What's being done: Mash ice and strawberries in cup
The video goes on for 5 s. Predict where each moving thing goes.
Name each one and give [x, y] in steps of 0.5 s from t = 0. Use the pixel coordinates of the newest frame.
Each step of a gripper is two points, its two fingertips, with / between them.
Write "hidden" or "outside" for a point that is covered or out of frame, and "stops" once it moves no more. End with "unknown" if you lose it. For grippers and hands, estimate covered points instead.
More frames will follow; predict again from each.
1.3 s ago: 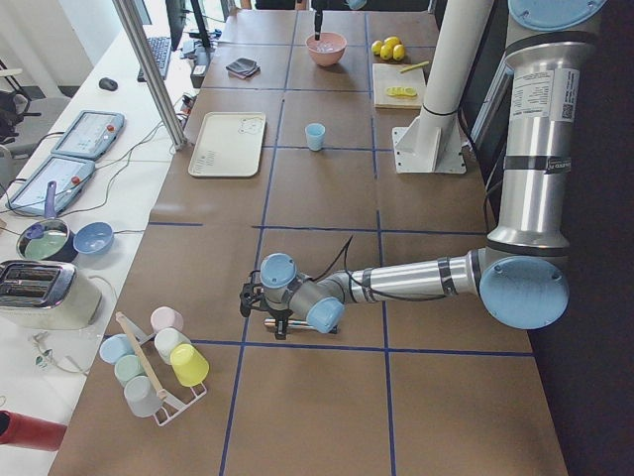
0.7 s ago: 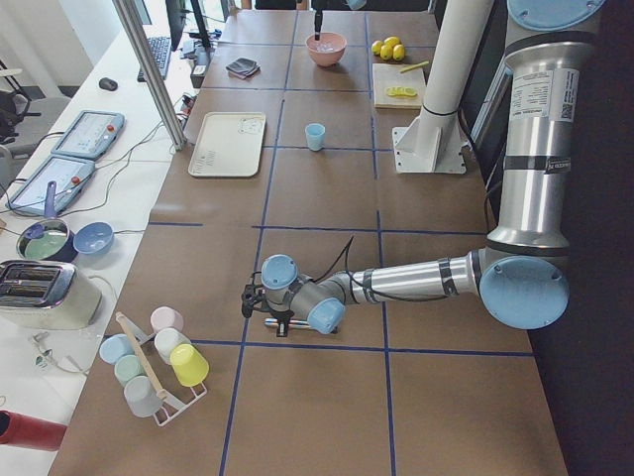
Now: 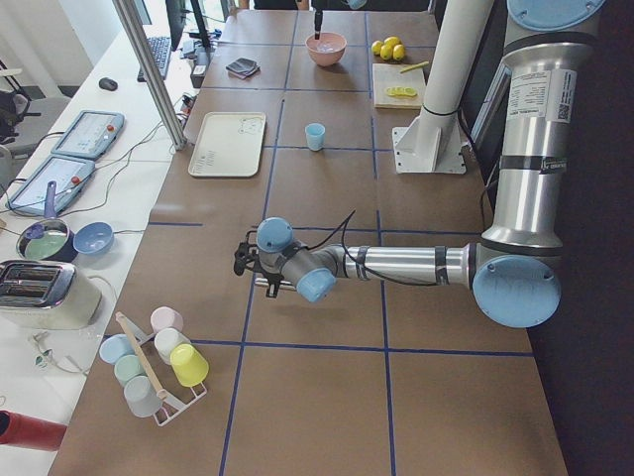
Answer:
steel muddler with black tip: [290, 285] [295, 227] [300, 168] [306, 110] [308, 102] [310, 100] [310, 104] [310, 109] [311, 112] [310, 109] [309, 105]
robot's left gripper: [275, 290]/[277, 281] [275, 205]/[279, 197] [292, 129]/[298, 124] [297, 100]/[303, 95] [300, 89]/[307, 85] [302, 91]/[308, 87] [302, 94]/[308, 90] [303, 99]/[308, 96] stops

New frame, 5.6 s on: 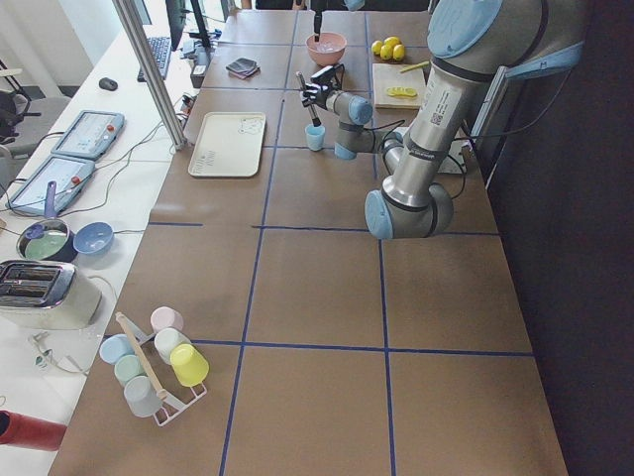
steel muddler with black tip: [308, 99] [296, 127] [283, 154] [271, 182] [282, 241] [294, 295] [296, 304] [299, 314] [300, 321] stops
robot's left gripper: [300, 90]/[306, 87] [290, 84]/[296, 80] [276, 120]/[281, 116] [259, 170]/[264, 166] [259, 239]/[263, 232] [280, 306]/[281, 298] [284, 320]/[285, 311] [285, 323]/[286, 315] [284, 327]/[285, 319] [284, 329]/[285, 318] [282, 327]/[286, 302]

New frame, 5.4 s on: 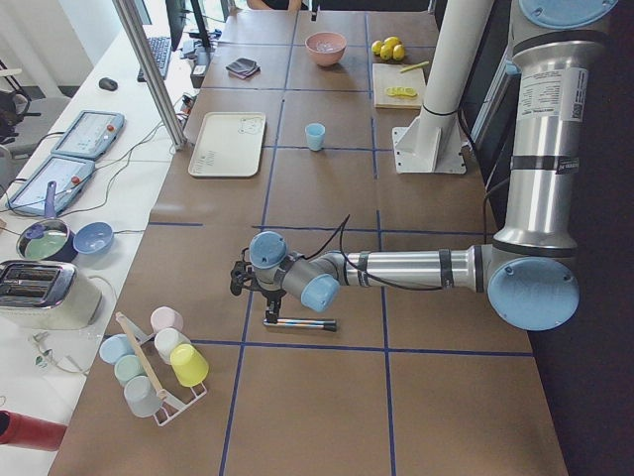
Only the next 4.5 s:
robot's left gripper: [276, 318]/[280, 288] [265, 318]/[273, 287] [260, 316]/[268, 282] [261, 304]/[270, 270] [281, 315]/[291, 280] [305, 336]/[312, 300] [307, 339]/[314, 304] [307, 349]/[315, 314] stops
robot's right gripper: [314, 22]/[314, 17] [314, 3]/outside [317, 2]/outside [314, 3]/outside [317, 5]/outside [319, 6]/outside [315, 6]/outside stops

